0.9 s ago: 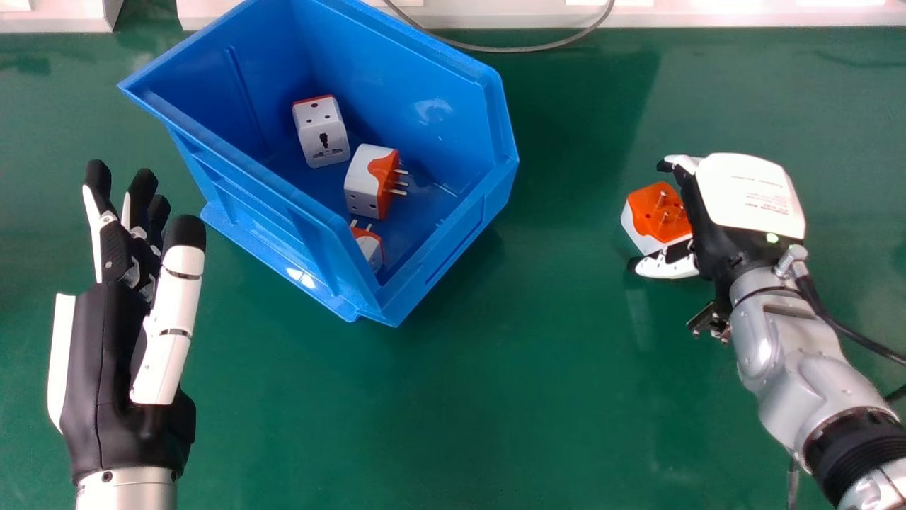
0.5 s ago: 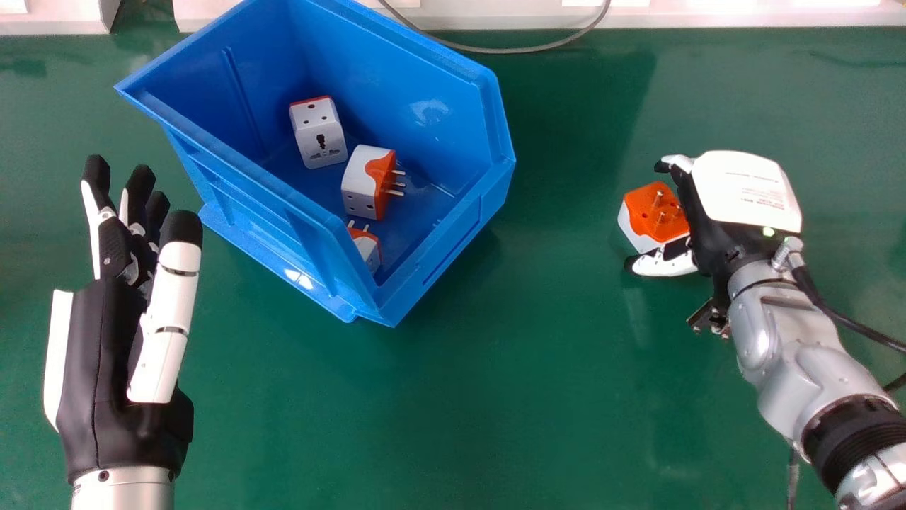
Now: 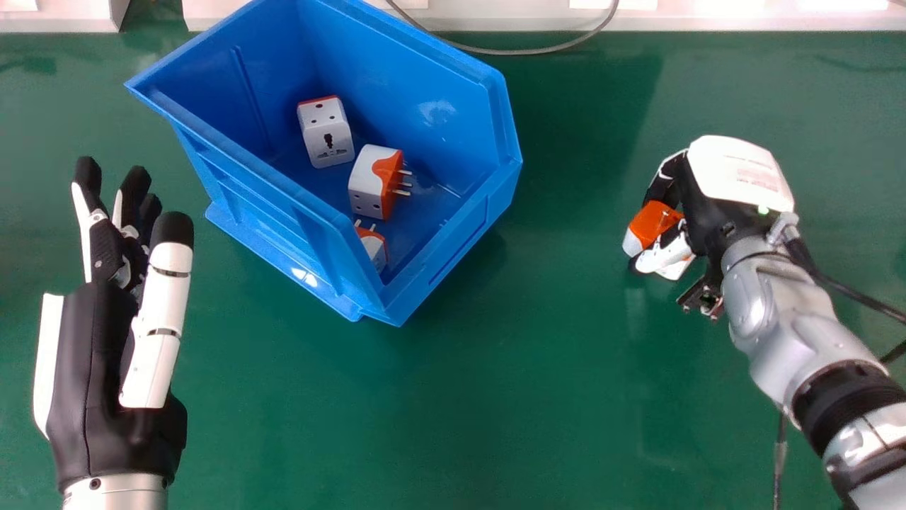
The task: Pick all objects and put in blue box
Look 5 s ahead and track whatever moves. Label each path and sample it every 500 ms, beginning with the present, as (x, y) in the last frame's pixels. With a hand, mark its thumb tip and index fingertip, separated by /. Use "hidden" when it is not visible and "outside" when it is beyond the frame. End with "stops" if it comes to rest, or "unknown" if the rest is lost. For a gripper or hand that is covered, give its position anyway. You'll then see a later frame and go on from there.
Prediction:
white and orange plug adapter: (660, 238) (661, 239) (657, 242) (627, 228) (597, 222) (521, 214) (444, 205) (384, 200) (391, 210) stops
white and orange plug adapter: (374, 181) (374, 181) (374, 181) (374, 181) (374, 181) hidden hidden hidden (353, 157) stops
left robot hand: (174, 218)/(86, 163) (171, 221)/(84, 166) (180, 213)/(89, 156) (191, 213)/(100, 156) (191, 211)/(103, 157) (195, 218)/(106, 165) (199, 224)/(108, 172) (202, 230)/(110, 179) (200, 233)/(108, 182) (203, 226)/(111, 175) (198, 219)/(106, 167)
right robot hand: (633, 264)/(646, 203) (628, 262)/(643, 207) (620, 262)/(636, 211) (585, 251)/(610, 183) (545, 255)/(571, 170) (471, 226)/(484, 145) (396, 197)/(397, 119) (335, 174)/(325, 100) (327, 174)/(314, 102) (322, 144)/(312, 63) (432, 138)/(452, 47)

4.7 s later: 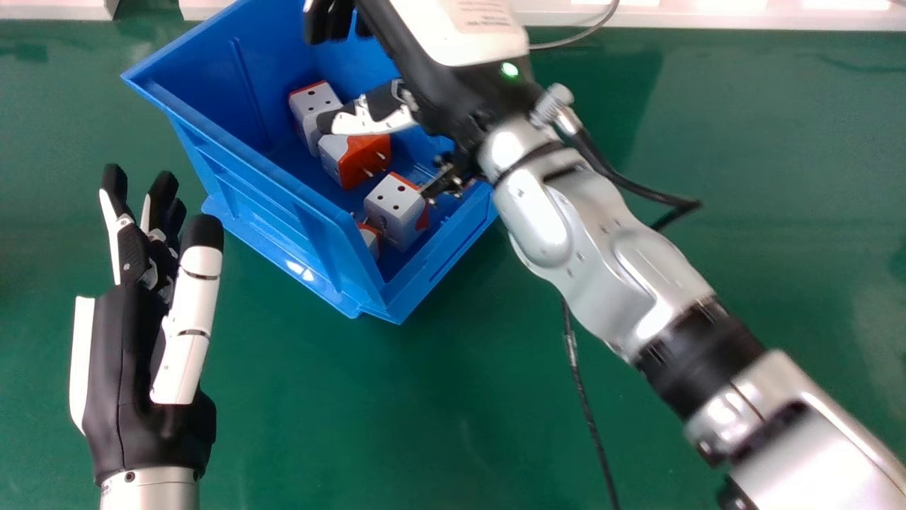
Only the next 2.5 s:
left robot hand: (205, 221)/(113, 170) (193, 217)/(102, 164) (181, 214)/(91, 159) (186, 219)/(95, 163) (190, 225)/(100, 168) (194, 229)/(103, 171)
right robot hand: (321, 123)/(313, 37) (505, 148)/(545, 55) (689, 173)/(777, 72) (712, 187)/(781, 103) (734, 200)/(784, 134) (752, 211)/(787, 159)

